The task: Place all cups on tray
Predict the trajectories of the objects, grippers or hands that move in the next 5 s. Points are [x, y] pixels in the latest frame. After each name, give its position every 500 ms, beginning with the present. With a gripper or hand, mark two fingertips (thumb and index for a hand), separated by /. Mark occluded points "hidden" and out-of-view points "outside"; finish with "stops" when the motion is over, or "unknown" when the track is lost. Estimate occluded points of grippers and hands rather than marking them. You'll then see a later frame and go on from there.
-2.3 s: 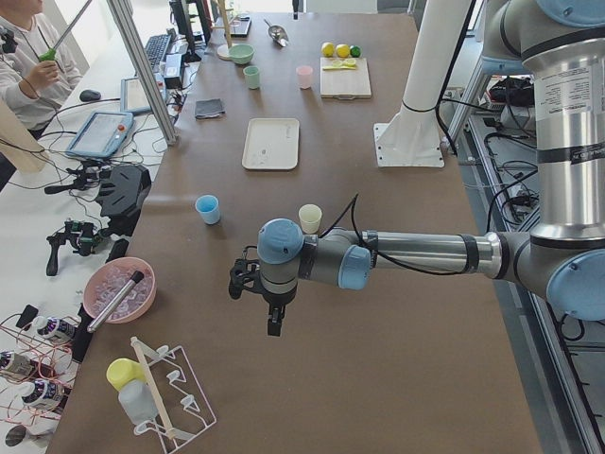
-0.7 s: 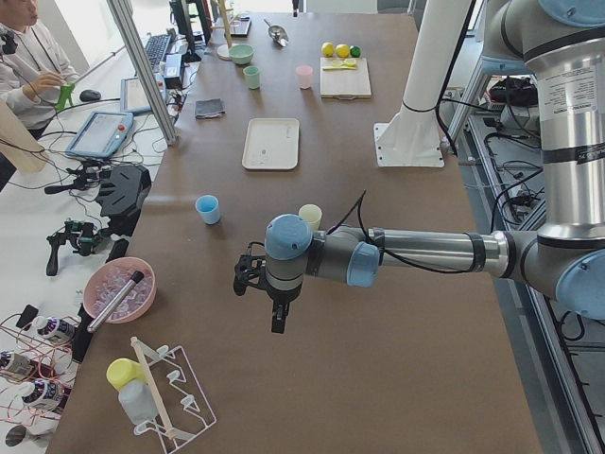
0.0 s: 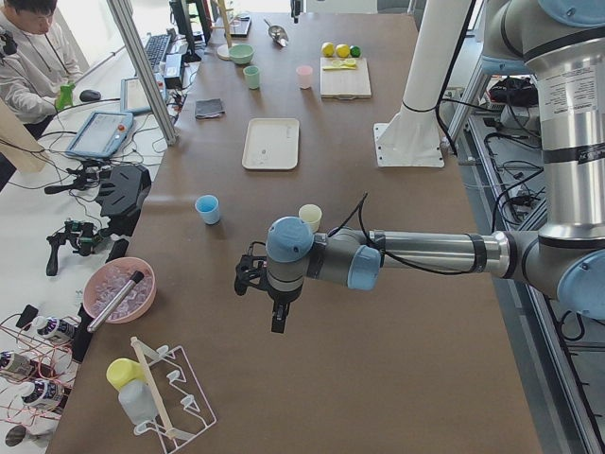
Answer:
pink cup: [304, 77] [304, 77] [304, 77] [304, 77] [304, 77] [304, 77] [300, 81] [296, 85] [293, 97] [290, 110] [289, 114]
left gripper (near arm): [278, 332]/[279, 327] [277, 329]/[278, 325] [277, 327]/[278, 322] [276, 324]/[277, 319] [278, 322]/[279, 317] [281, 317]/[282, 311] [285, 290]/[286, 285] [290, 264]/[291, 259] [297, 244]/[298, 239] [304, 229]/[305, 225] [306, 223]/[306, 218]
right gripper (far arm): [296, 24]/[296, 21] [300, 35]/[300, 32] [303, 46]/[303, 43] [307, 57]/[307, 54] [305, 66]/[305, 62] [303, 72]/[303, 69] [299, 75]/[299, 72] [295, 78]/[295, 75] [292, 90]/[292, 87] [290, 104]/[290, 101] [289, 108]/[289, 104]
human hand on the left: [59, 97]/[63, 102] outside outside outside outside outside outside [66, 79]/[71, 84] [72, 80]/[76, 85] [79, 81]/[84, 86] [81, 84]/[90, 89]

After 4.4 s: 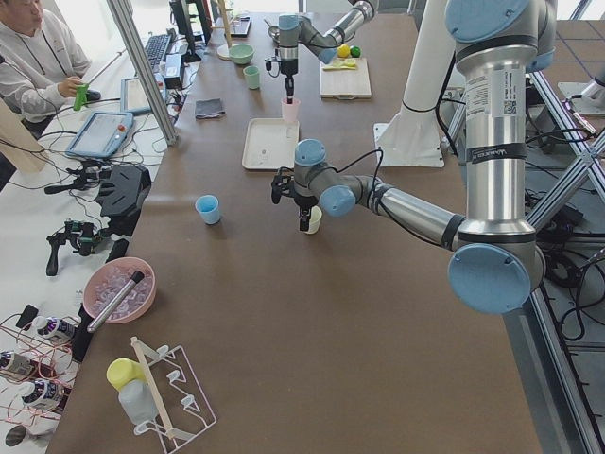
pale yellow cup: [310, 219] [309, 214] [308, 210] [298, 189] [284, 163] [276, 148] stops
left gripper (near arm): [303, 231]/[304, 226] [306, 224]/[306, 219] [308, 217]/[308, 213] [298, 196]/[298, 191] [284, 168]/[284, 164] [277, 153]/[277, 149] [277, 153]/[277, 149] [277, 153]/[277, 149] [275, 156]/[275, 151] [247, 181]/[248, 176] [219, 207]/[220, 201]
right gripper (far arm): [290, 103]/[290, 100] [289, 107]/[289, 104] [289, 111]/[289, 107] [283, 98]/[283, 94] [275, 78]/[275, 75] [267, 68]/[267, 65] [260, 69]/[260, 65] [254, 70]/[254, 66] [254, 73]/[254, 69] [252, 75]/[252, 71] [250, 77]/[250, 73]
human hand on the left: [78, 80]/[83, 85] [81, 84]/[89, 88] [83, 87]/[95, 91] stops
human hand on the right: outside outside outside outside outside [83, 55]/[83, 60] [131, 46]/[138, 46] [156, 42]/[166, 39] [153, 41]/[163, 37] [134, 35]/[143, 31] [115, 28]/[122, 25]

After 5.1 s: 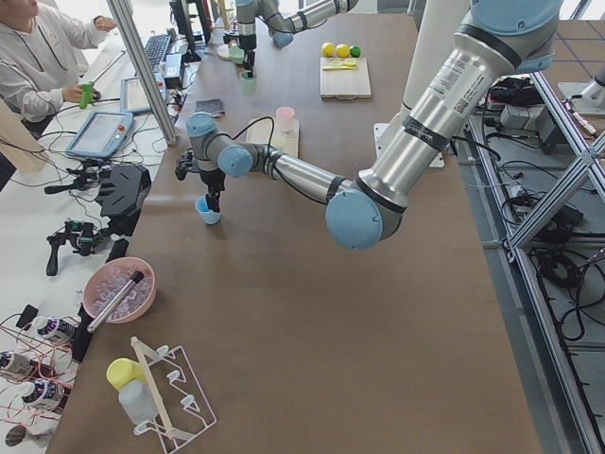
green cup: [248, 82] [257, 102] [264, 116] [264, 120] [264, 121] [264, 121] [264, 121] [264, 121] hidden hidden hidden
blue cup: [208, 209] [208, 209] [208, 209] [208, 209] [217, 195] [232, 171] [248, 147] [253, 145] stops
left gripper (near arm): [214, 212]/[215, 206] [205, 219]/[206, 212] [199, 222]/[201, 215] [201, 217]/[202, 212] [212, 201]/[213, 196] [230, 177]/[230, 173] [247, 153]/[247, 149] [248, 157]/[249, 152] [240, 174]/[241, 168] [239, 219]/[240, 213] [238, 265]/[240, 258]
right gripper (far arm): [250, 78]/[250, 74] [258, 96]/[258, 93] [263, 108]/[263, 104] [258, 104]/[258, 99] [256, 95]/[256, 91] [256, 84]/[256, 80] [256, 73]/[256, 69] [256, 68]/[256, 64] [256, 63]/[256, 59] [264, 45]/[264, 41] [272, 26]/[272, 23]
human hand on the left: [82, 88]/[95, 93] [82, 88]/[95, 93] [82, 87]/[93, 92] [80, 83]/[86, 90] [72, 90]/[75, 97] [61, 104]/[62, 111] [49, 118]/[49, 125] [44, 126]/[43, 132] outside outside outside
human hand on the right: [112, 26]/[118, 24] [87, 57]/[90, 60] [69, 78]/[71, 85] [68, 78]/[71, 84] [68, 79]/[71, 86] [69, 81]/[72, 88] [69, 84]/[73, 90] [70, 84]/[74, 90] [71, 83]/[75, 87] [59, 63]/[59, 63] [46, 43]/[43, 39]

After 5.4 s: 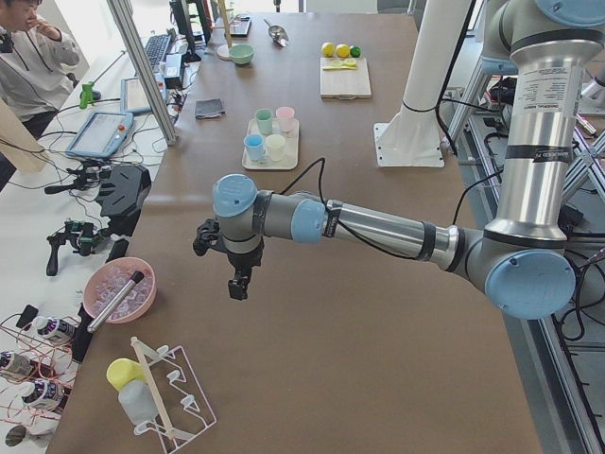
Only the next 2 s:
left gripper (near arm): [237, 300]/[239, 292] [246, 304]/[247, 296] [255, 306]/[256, 298] [264, 307]/[264, 299] [272, 308]/[273, 300]
human hand on the right: [37, 27]/[30, 20] [29, 31]/[24, 23] [34, 34]/[29, 26] [40, 37]/[36, 28] [47, 40]/[43, 31]

